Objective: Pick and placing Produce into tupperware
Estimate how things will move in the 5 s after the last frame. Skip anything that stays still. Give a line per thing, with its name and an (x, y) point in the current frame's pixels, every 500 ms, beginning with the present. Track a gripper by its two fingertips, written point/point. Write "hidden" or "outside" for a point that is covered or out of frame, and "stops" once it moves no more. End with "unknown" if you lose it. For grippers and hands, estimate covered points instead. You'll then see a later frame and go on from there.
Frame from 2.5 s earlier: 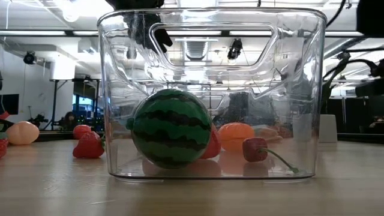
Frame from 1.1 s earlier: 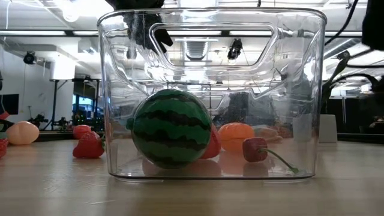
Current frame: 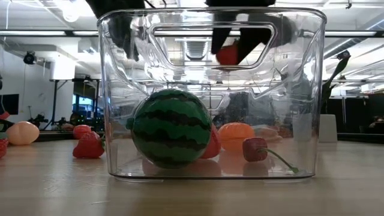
red cherry with green stem: (227, 56) (211, 148) (211, 148) (211, 148) (211, 148) (211, 148) (211, 148) (211, 148) (211, 148) (211, 148) hidden
robot's left gripper: (138, 58)/(138, 55) (108, 77)/(110, 72) (135, 79)/(145, 73) (160, 101)/(157, 103) (158, 111)/(171, 108) (163, 117)/(179, 113) (162, 129)/(178, 125) (164, 128)/(176, 126) (173, 94)/(182, 88) (182, 21)/(181, 1) (175, 82)/(187, 63)
robot's right gripper: (218, 52)/(234, 62) (197, 40)/(226, 57) (228, 20)/(256, 28) outside/(270, 9) outside/(271, 4) outside outside/(281, 5) outside/(281, 4) outside/(282, 3) outside/(284, 3) outside

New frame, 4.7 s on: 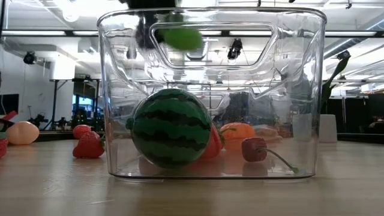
dark red leafy strawberry: hidden hidden hidden hidden hidden hidden hidden hidden hidden (191, 50) (206, 73)
striped toy watermelon: (171, 128) (167, 128) (164, 128) stops
robot's left gripper: (180, 46)/(181, 28) (181, 69)/(192, 42) (177, 57)/(175, 53) (182, 103)/(181, 102) (189, 118)/(187, 120) (191, 125)/(188, 127) (192, 132)/(191, 133) (191, 137)/(190, 138) (190, 134)/(190, 134) (197, 54)/(197, 49) (197, 50)/(197, 37)
robot's right gripper: outside/(290, 2) outside outside outside outside outside outside outside outside outside outside

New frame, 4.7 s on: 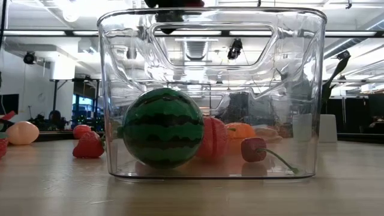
dark red leafy strawberry: (192, 2) (216, 121) (245, 142) stops
robot's left gripper: (199, 16)/(197, 6) (195, 71)/(200, 56) (172, 48)/(176, 25) (132, 47)/(133, 34) (106, 70)/(107, 61) (104, 69)/(106, 64) (108, 70)/(110, 66) stops
robot's right gripper: outside outside outside (231, 2)/(258, 19) (202, 70)/(227, 78) (193, 113)/(217, 117) (197, 130)/(220, 132) (198, 132)/(217, 133) (200, 135)/(216, 137) (204, 136)/(213, 137) (195, 109)/(201, 111)

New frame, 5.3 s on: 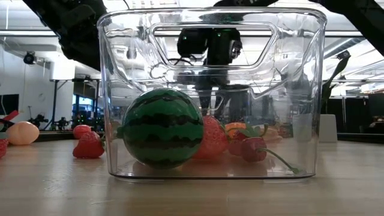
red strawberry: hidden hidden hidden hidden (202, 101) (198, 55) (204, 99) (208, 130) stops
robot's left gripper: (109, 69)/(112, 65) (109, 69)/(112, 65) (109, 69)/(112, 65) (109, 70)/(112, 66) (109, 70)/(112, 65) (110, 69)/(112, 66) (107, 77)/(109, 73) (96, 81)/(101, 82) (86, 101)/(92, 105) (83, 117)/(90, 122) (86, 119)/(93, 125)
robot's right gripper: (205, 114)/(215, 116) (197, 130)/(216, 131) (201, 135)/(214, 135) (204, 140)/(215, 140) (202, 132)/(211, 133) (189, 44)/(200, 55) (180, 53)/(205, 73) (196, 24)/(220, 40) (203, 28)/(224, 42) (214, 35)/(234, 46) (215, 41)/(234, 50)

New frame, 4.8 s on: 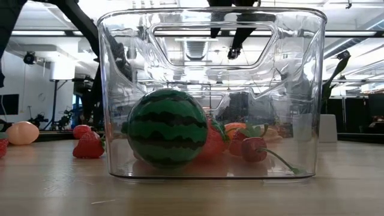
red tomato: (82, 133) (82, 133) (83, 133) (85, 133) (95, 126) (126, 93) (158, 61) (177, 41) hidden hidden hidden
robot's left gripper: (87, 114)/(94, 120) (82, 121)/(88, 128) (81, 123)/(87, 130) (82, 124)/(88, 132) (89, 121)/(96, 128) (123, 98)/(131, 97) (164, 20)/outside (175, 64)/(177, 43) (179, 53)/(182, 32) (174, 62)/(179, 34) (136, 98)/(123, 89)
robot's right gripper: (215, 37)/(234, 48) (215, 40)/(234, 50) (216, 39)/(233, 48) (216, 39)/(233, 48) (217, 39)/(233, 48) (229, 28)/(244, 36) (236, 14)/(253, 25) (242, 15)/(261, 26) (249, 17)/(267, 26) (249, 17)/(266, 26) (252, 18)/(268, 26)

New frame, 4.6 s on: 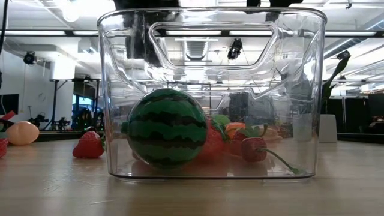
robot's left gripper: (162, 64)/(166, 37) (141, 103)/(131, 96) (155, 103)/(153, 106) (166, 108)/(160, 110) (173, 123)/(166, 126) (172, 128)/(165, 131) (162, 110)/(160, 111) (132, 92)/(132, 89) (118, 98)/(119, 95) stops
robot's right gripper: (249, 17)/(266, 26) (252, 18)/(268, 26) (256, 19)/(271, 26) (255, 19)/(271, 26) (258, 20)/(274, 27) (258, 20)/(274, 27) (262, 46)/(283, 49) (227, 106)/(247, 109) (220, 137)/(239, 138) (213, 140)/(231, 140) (216, 144)/(230, 143)

